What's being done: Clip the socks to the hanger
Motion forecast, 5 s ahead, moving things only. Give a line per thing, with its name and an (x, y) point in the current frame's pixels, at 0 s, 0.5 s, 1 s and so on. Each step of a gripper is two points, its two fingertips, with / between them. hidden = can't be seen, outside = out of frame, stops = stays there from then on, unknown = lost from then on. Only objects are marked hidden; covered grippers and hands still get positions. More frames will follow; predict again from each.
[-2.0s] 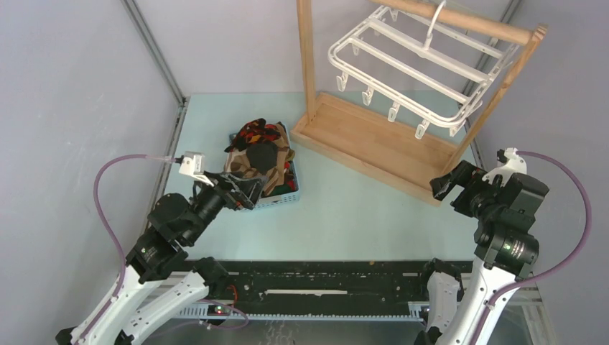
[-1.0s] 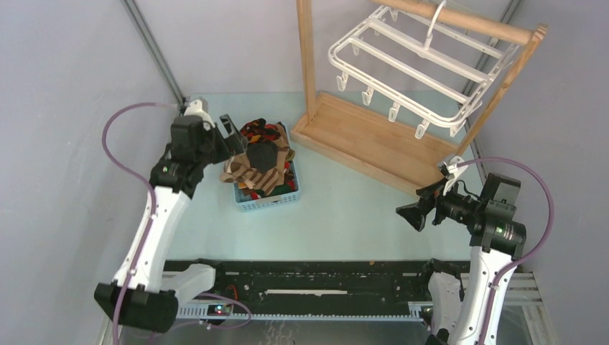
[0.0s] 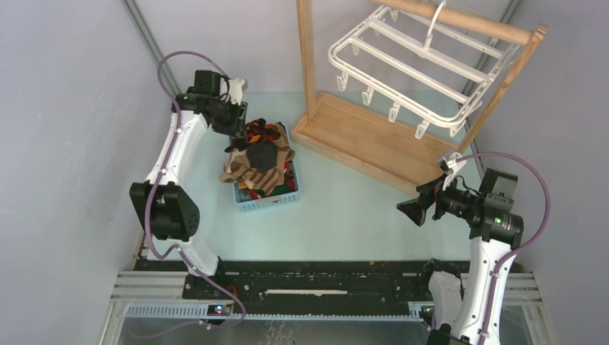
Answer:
red and orange argyle sock: (252, 134) (251, 133) (249, 132) (253, 132) (258, 144) (263, 155) (266, 159) stops
red and orange argyle sock: (261, 134) (261, 134) (259, 134) (260, 135) (260, 151) (260, 168) stops
robot's left gripper: (234, 133)/(244, 135) (241, 132)/(241, 132) (245, 129)/(245, 129) (248, 134)/(248, 134) (253, 180)/(259, 182) (248, 155)/(269, 157) (260, 154)/(279, 160) (271, 157)/(276, 159) (271, 149)/(281, 154) (269, 155)/(283, 164) (271, 158)/(281, 165)

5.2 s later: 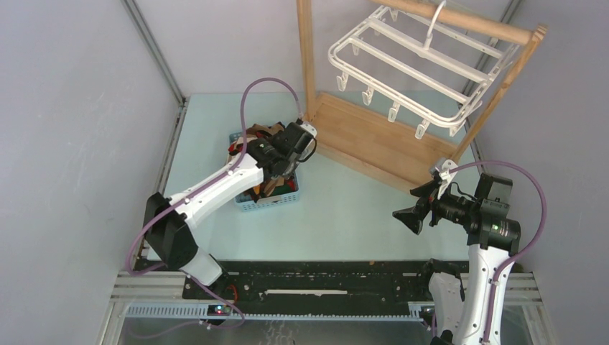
red and orange argyle sock: (267, 160) (267, 160) (265, 157) (258, 147) (255, 135) (291, 140) (344, 183) (362, 200) (371, 206) (379, 204) (383, 203)
robot's left gripper: (270, 157)/(283, 167) (272, 164)/(274, 166) (263, 155)/(263, 155) (243, 137)/(243, 137) (235, 108)/(235, 108) (291, 125)/(291, 125) (353, 169)/(353, 169) (371, 183)/(371, 183) (376, 190)/(377, 190) (350, 184)/(366, 200) (350, 190)/(358, 214)
robot's right gripper: (394, 212)/(410, 192) (394, 212)/(410, 192) (394, 212)/(410, 192) (393, 213)/(408, 192) (391, 216)/(405, 192) (386, 225)/(398, 194) (385, 224)/(396, 193) (378, 213)/(393, 187) (383, 190)/(383, 190) (390, 184)/(390, 184) (389, 185)/(389, 185)

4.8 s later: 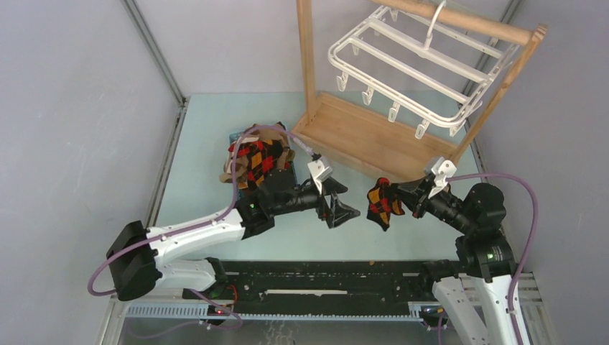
red and orange argyle sock: (383, 203) (382, 203) (382, 198) (383, 197) (384, 197) (380, 198) (342, 214) (378, 194) (377, 194) (385, 213) (387, 223)
robot's left gripper: (348, 190)/(360, 212) (360, 189)/(363, 214) (375, 204)/(372, 216) (378, 211)/(376, 214) (377, 212)/(377, 212) (367, 199)/(367, 199) (367, 200)/(367, 200) (375, 191)/(375, 191) (376, 192)/(376, 192) (369, 188)/(371, 179) (325, 161)/(333, 196)
robot's right gripper: (390, 185)/(390, 185) (389, 185)/(389, 185) (390, 177)/(390, 177) (394, 169)/(394, 169) (397, 166)/(397, 166) (400, 179)/(404, 174) (389, 214)/(402, 185) (377, 224)/(380, 198) (378, 207)/(378, 203) (385, 200)/(385, 200) (393, 200)/(393, 200)

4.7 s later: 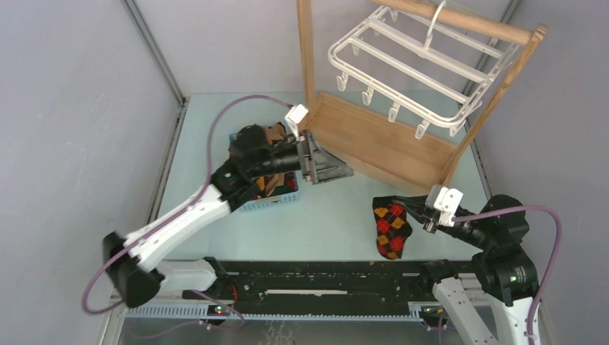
red and orange argyle sock: (391, 226) (384, 221) (377, 217) (375, 213) (377, 211) (376, 213) (369, 209) (360, 203) (353, 202) (354, 196) (357, 193)
robot's left gripper: (347, 165)/(354, 172) (342, 163)/(349, 198) (367, 179)/(372, 205) (377, 180)/(380, 200) (380, 185)/(381, 195) (381, 189)/(382, 195) (380, 190)/(380, 190) (363, 178)/(363, 178) (361, 179)/(361, 179) (363, 174)/(363, 174) (367, 168)/(367, 168)
robot's right gripper: (393, 197)/(393, 197) (391, 201)/(391, 201) (392, 197)/(392, 197) (394, 193)/(394, 193) (396, 186)/(396, 186) (396, 186)/(396, 186) (397, 187)/(400, 181) (401, 177)/(423, 157) (408, 149)/(431, 131) (405, 140)/(428, 123) (410, 128)/(431, 114)

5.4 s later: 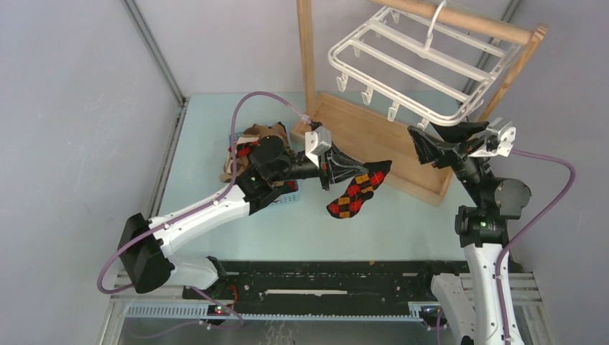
red and orange argyle sock: (359, 191) (361, 191) (371, 184) (378, 179) (381, 179) (382, 172) (385, 174) (381, 176) stops
robot's left gripper: (368, 168)/(368, 168) (370, 168)/(370, 168) (385, 154)/(385, 154) (389, 156)/(389, 156) (393, 154)/(393, 154) (394, 148)/(394, 148) (395, 144)/(395, 144) (393, 149)/(393, 149) (389, 154)/(389, 154) (391, 143)/(391, 143) (391, 147)/(391, 147)
robot's right gripper: (411, 125)/(427, 113) (414, 121)/(423, 114) (414, 122)/(418, 120) (411, 125)/(414, 123) (410, 127)/(413, 124) (409, 127)/(412, 124) (408, 127)/(411, 125) (407, 128)/(410, 125) (404, 129)/(407, 126) stops

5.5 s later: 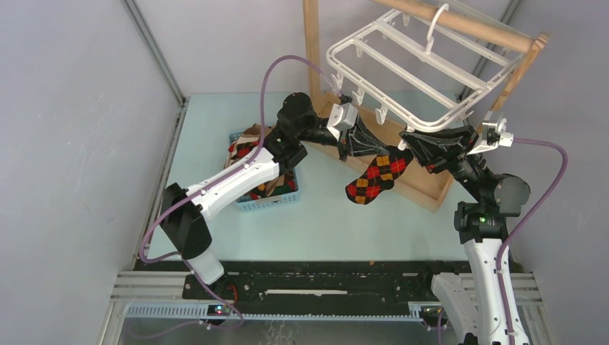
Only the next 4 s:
red and orange argyle sock: (379, 175) (379, 174) (379, 171) (380, 168) (379, 162) (386, 163) (391, 168) (397, 163) (399, 169)
robot's left gripper: (390, 151)/(390, 151) (390, 151)/(390, 151) (389, 141)/(389, 141) (390, 140)/(390, 140) (390, 130)/(390, 131) (382, 121)/(382, 127) (352, 129)/(357, 143) (296, 138)/(318, 156) (263, 150)/(283, 154)
robot's right gripper: (402, 131)/(405, 128) (402, 132)/(405, 128) (401, 133)/(404, 129) (398, 138)/(403, 130) (393, 151)/(403, 134) (397, 165)/(411, 145) (402, 177)/(418, 161) (394, 202)/(412, 184) (394, 209)/(412, 192)

